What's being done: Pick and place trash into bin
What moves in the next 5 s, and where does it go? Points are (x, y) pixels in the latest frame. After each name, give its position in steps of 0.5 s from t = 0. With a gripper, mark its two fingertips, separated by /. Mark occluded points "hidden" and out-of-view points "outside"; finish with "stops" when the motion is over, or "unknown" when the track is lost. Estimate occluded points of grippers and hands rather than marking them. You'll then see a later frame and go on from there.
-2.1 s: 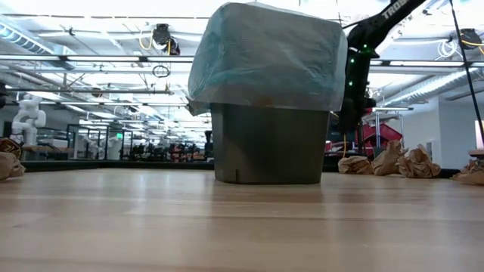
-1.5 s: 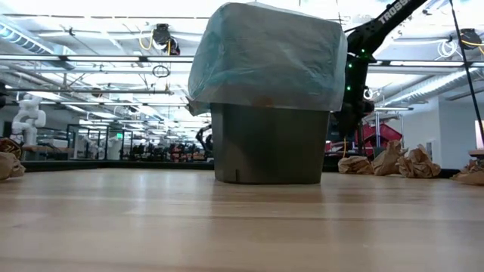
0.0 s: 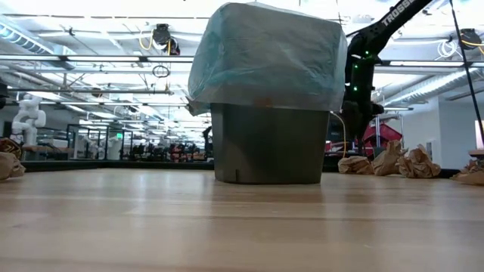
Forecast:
crumpled brown paper: (389, 159) (389, 159) (389, 159) (389, 159) (389, 159) (389, 159) (389, 159) (389, 159) (389, 159) (388, 160) (380, 144)
robot's right gripper: (349, 139)/(357, 139) (346, 162)/(355, 161) (348, 165)/(348, 165) (330, 79)/(330, 79) (294, 0)/(294, 0) (274, 8)/(273, 14) (277, 2)/(277, 25) (342, 73)/(351, 77) (376, 122)/(389, 123) (381, 155)/(395, 154) (379, 164)/(380, 164)

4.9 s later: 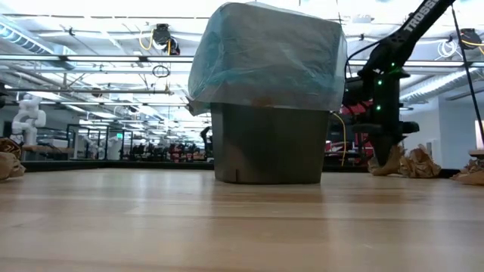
black bin with plastic liner: (268, 94) (268, 94) (268, 94) (268, 94) (267, 93) (253, 80) (247, 94) stops
crumpled brown paper: (386, 162) (355, 72) (306, 19) hidden hidden hidden hidden hidden hidden hidden hidden
robot's right gripper: (380, 165)/(385, 165) (348, 96)/(348, 96) outside (278, 25)/(278, 25) (261, 70)/(261, 70) (261, 77)/(261, 85) (251, 37)/(251, 52) (285, 25)/(286, 30) (325, 22)/(326, 23) (379, 83)/(386, 82) (404, 126)/(420, 124)

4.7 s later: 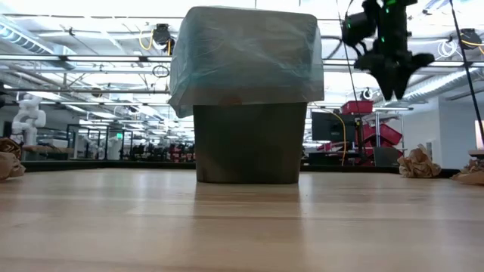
black bin with plastic liner: (247, 94) (247, 94) (247, 94) (247, 94) (247, 94) (247, 94) (248, 93) (222, 91) (227, 95) stops
crumpled brown paper: (418, 164) (414, 165) (411, 165) (394, 151) (335, 39) (280, 10) hidden hidden hidden hidden hidden
robot's right gripper: (388, 102)/(400, 102) (412, 142)/(429, 139) (402, 161)/(417, 160) (393, 154)/(393, 154) (332, 24)/(332, 24) (276, 13)/(276, 13) (246, 35)/(246, 35) (238, 44)/(239, 51) outside/(237, 14) (314, 15)/(314, 15) (392, 63)/(392, 63)

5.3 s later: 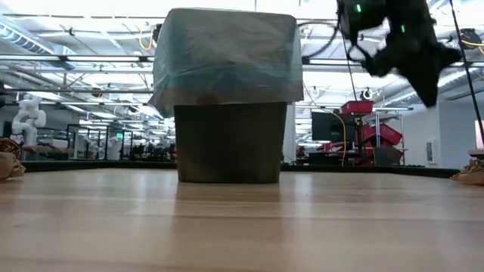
flat brown paper piece: (472, 178) (472, 178) (472, 178) (478, 178) (482, 178) (482, 178) (482, 178) (470, 173) (440, 158) (410, 144) (369, 117)
small brown paper wad: (476, 168) (476, 168) (479, 169) (481, 172) (482, 173) (482, 173) (482, 173) (477, 173) (464, 172) (451, 171) (443, 170)
robot's right gripper: (430, 112)/(430, 112) (459, 154)/(459, 154) (474, 174)/(474, 174) (411, 168)/(411, 168) (442, 139)/(450, 138) (458, 155)/(476, 151) (443, 161)/(478, 154) outside (473, 184)/outside (436, 181)/(437, 181) (349, 107)/(349, 107)

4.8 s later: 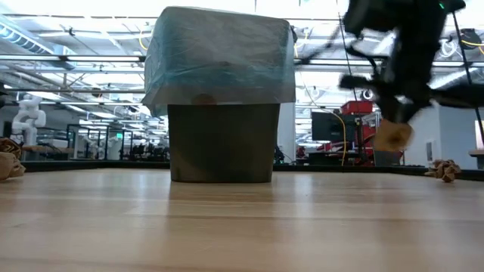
black bin with plastic liner: (220, 94) (215, 94) (210, 94) (206, 94) (221, 93) (273, 88) (253, 89) (218, 100) (211, 102) stops
flat brown paper piece: (392, 135) (334, 89) (276, 42) (229, 5) hidden hidden hidden hidden hidden hidden hidden
small brown paper wad: (443, 170) (443, 170) (443, 170) (443, 170) (443, 170) (443, 170) (443, 170) (443, 170) (443, 170) (443, 170) (429, 165)
robot's right gripper: (384, 145)/(384, 145) (313, 50)/(313, 50) (251, 8)/(251, 8) (219, 15)/(221, 21) (234, 14)/(242, 40) (319, 77)/(334, 81) (288, 67)/(303, 76) (307, 52)/(321, 59) (370, 106)/(385, 106) (422, 154)/(438, 149) (434, 185)/(447, 181)

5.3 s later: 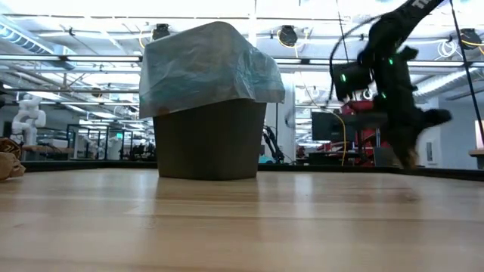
small brown paper wad: (408, 159) (327, 40) (279, 22) (240, 7) hidden hidden hidden hidden hidden hidden hidden
flat white wrapper: hidden hidden hidden hidden hidden hidden hidden hidden (421, 187) (410, 187) (399, 187)
robot's right gripper: (403, 167)/(404, 167) (318, 44)/(318, 44) outside outside/(231, 8) (250, 1)/(257, 21) (351, 21)/(357, 33) outside outside (445, 198)/(445, 198) (365, 139)/(367, 140) (438, 157)/(427, 153)

